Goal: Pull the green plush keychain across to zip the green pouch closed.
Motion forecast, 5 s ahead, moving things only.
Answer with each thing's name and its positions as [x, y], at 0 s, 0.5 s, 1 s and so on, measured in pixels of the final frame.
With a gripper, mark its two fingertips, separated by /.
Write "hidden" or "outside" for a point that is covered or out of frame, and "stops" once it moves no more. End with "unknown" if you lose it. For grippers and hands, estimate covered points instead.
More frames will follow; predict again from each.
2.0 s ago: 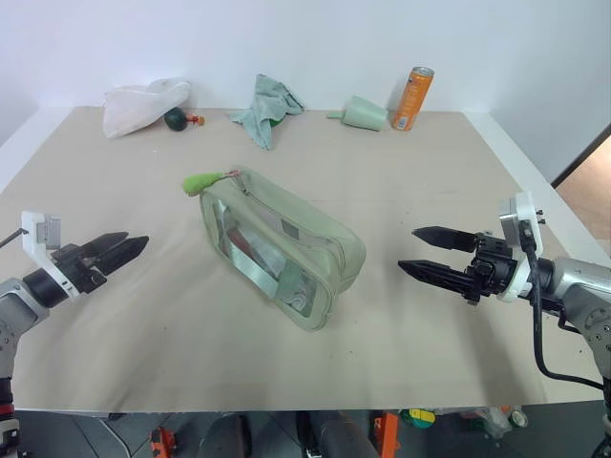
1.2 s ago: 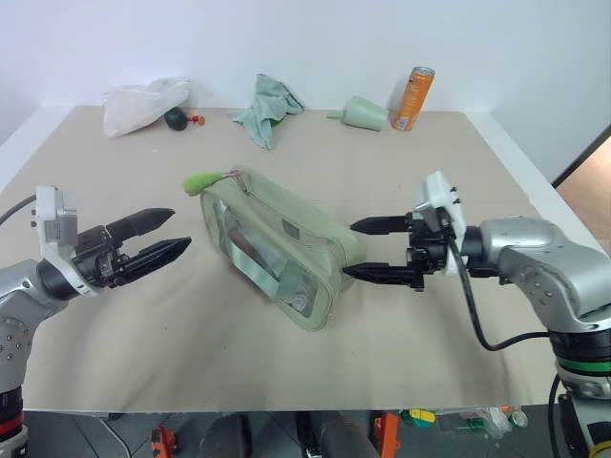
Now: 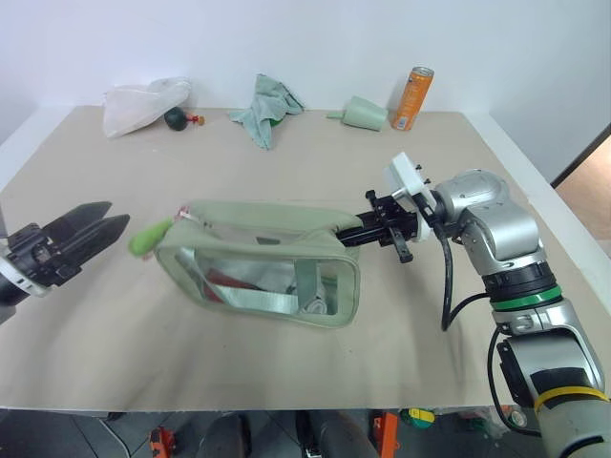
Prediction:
green zip pouch: [261, 263] [251, 265] [254, 275] [264, 274] [283, 268] stops
green plush keychain: [151, 238] [145, 245] [147, 246] [160, 250] [177, 260] [184, 255] [184, 252] [187, 250] [188, 250] [187, 253] [186, 255]
left gripper: [112, 203]/[130, 217] [81, 197]/[102, 212] [112, 202]/[130, 216] [101, 208]/[118, 220] [94, 205]/[112, 218] [96, 200]/[114, 213] [100, 200]/[116, 215] [160, 208]/[170, 237] [200, 223]/[206, 266] [155, 224]/[167, 242] [151, 220]/[160, 239]
right gripper: [332, 232]/[333, 238] [319, 234]/[321, 239] [326, 246]/[326, 254] [338, 245]/[339, 256] [356, 232]/[356, 246] [363, 222]/[368, 253] [410, 206]/[412, 249] [374, 237]/[383, 285] [368, 247]/[368, 288] [370, 262]/[367, 271] [368, 263]/[365, 272]

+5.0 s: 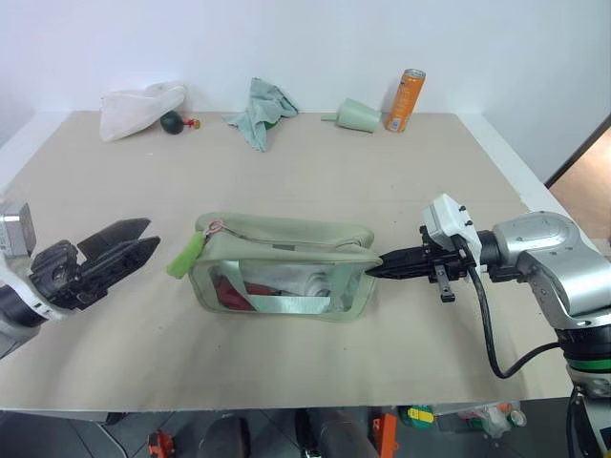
green zip pouch: [284, 266] [284, 266] [284, 266] [284, 266] [284, 266] [284, 266] [285, 267] [288, 267] [293, 267] stops
green plush keychain: [186, 255] [188, 254] [181, 211] [249, 219] [246, 218] [246, 218] [248, 220] [250, 219] [254, 219] stops
left gripper: [151, 220]/[160, 239] [183, 253]/[193, 268] [178, 208]/[182, 212] [244, 226]/[255, 237] [213, 191]/[221, 215] [182, 247]/[193, 265] [201, 257]/[209, 267] [211, 261]/[217, 267] [215, 260]/[221, 266] stops
right gripper: [368, 263]/[365, 272] [367, 262]/[364, 271] [367, 261]/[364, 269] [367, 260]/[364, 268] [367, 260]/[363, 268] [366, 260]/[362, 268] [366, 258]/[362, 269] [354, 240]/[351, 269] [319, 211]/[324, 257] [284, 196]/[297, 252] [271, 205]/[279, 241]

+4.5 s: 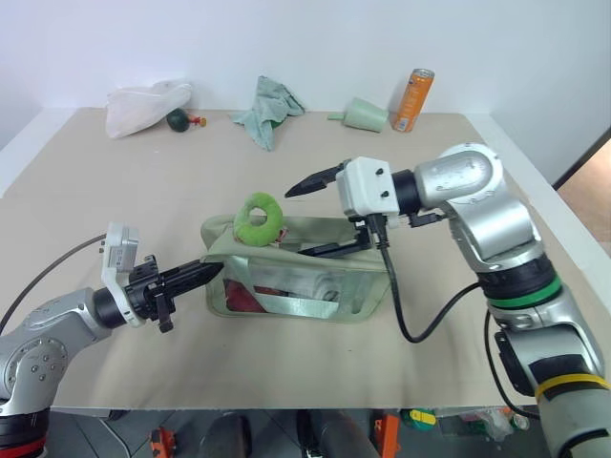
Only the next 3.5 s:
green zip pouch: [296, 267] [297, 267] [298, 267] [304, 265] [315, 261] [311, 263] [308, 260] [307, 259]
green plush keychain: [259, 219] [257, 216] [255, 213] [322, 212] [430, 212] [408, 266] [392, 283] [390, 283]
left gripper: [218, 260]/[224, 265] [219, 260]/[225, 265] [219, 260]/[225, 265] [226, 262]/[232, 267] [236, 265]/[242, 270] [234, 263]/[240, 269] [224, 253]/[233, 261] [213, 242]/[225, 254]
right gripper: [284, 196]/[297, 252] [271, 205]/[279, 241] [258, 214]/[261, 229] [323, 212]/[324, 221] [429, 205]/[430, 211] [409, 245]/[409, 261] [417, 230]/[411, 265] [453, 212]/[440, 247]

